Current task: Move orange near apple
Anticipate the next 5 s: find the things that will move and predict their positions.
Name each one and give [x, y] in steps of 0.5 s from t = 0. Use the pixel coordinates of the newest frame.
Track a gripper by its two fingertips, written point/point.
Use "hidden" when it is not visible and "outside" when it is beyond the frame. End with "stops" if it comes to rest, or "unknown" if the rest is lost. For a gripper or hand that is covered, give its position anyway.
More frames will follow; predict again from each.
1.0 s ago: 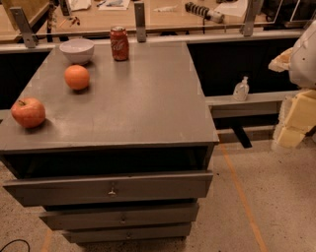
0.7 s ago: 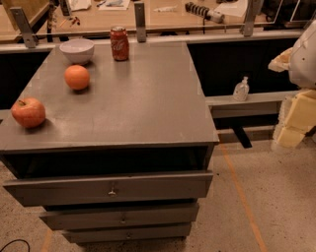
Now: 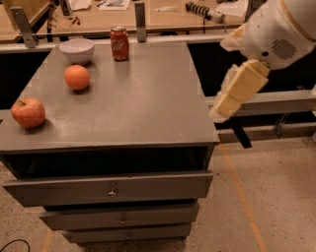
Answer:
robot gripper: [215, 119]/[215, 107] [150, 98]/[153, 86] [128, 94]/[132, 82] [118, 94]/[123, 82] [95, 99]/[101, 87] [91, 99]/[97, 86] [88, 98]/[94, 86] [84, 95]/[90, 82] [76, 98]/[83, 82] [70, 97]/[78, 79] [68, 93]/[75, 75]

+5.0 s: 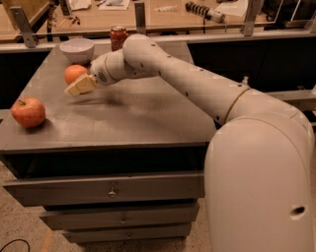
orange: [77, 77] [76, 76] [75, 75] [74, 77] [67, 84] [57, 95] [56, 104] [57, 112] [56, 119] [55, 118] [53, 117]
robot gripper: [68, 93]/[75, 75] [70, 88]/[74, 74] [69, 87]/[73, 73] [69, 90]/[72, 75] [62, 99]/[65, 83] [51, 111]/[55, 94] [50, 120]/[54, 102] [49, 127]/[54, 108] [46, 133]/[53, 111] stops

